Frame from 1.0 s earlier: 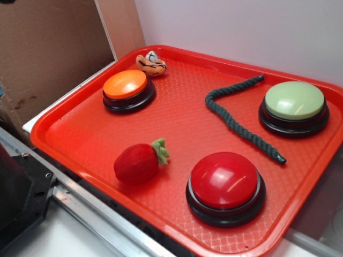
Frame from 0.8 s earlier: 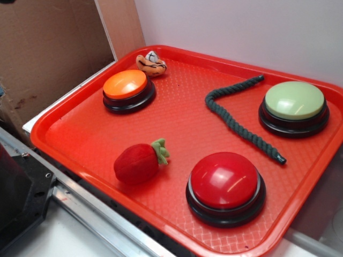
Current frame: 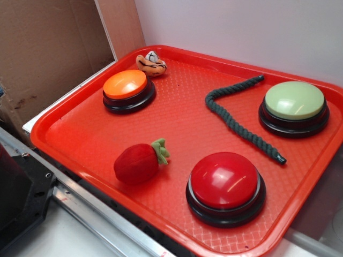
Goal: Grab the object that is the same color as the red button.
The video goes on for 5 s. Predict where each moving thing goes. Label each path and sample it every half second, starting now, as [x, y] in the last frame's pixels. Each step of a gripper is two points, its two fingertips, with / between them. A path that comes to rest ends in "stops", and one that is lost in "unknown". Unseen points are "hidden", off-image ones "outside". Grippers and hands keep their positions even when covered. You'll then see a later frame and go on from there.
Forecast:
red plush strawberry: [141, 162] [141, 162] [141, 162] [141, 162] [141, 162] [141, 162] [141, 163] [140, 165] [136, 168] [129, 153] [104, 86]
robot's right gripper: outside [101, 12]/[117, 32] [103, 61]/[113, 87] [131, 95]/[133, 123] [133, 98]/[134, 127] [139, 117]/[138, 147] [148, 142]/[146, 171] [156, 156]/[153, 185] [147, 158]/[147, 178] [143, 159]/[143, 171] [112, 77]/[119, 84]

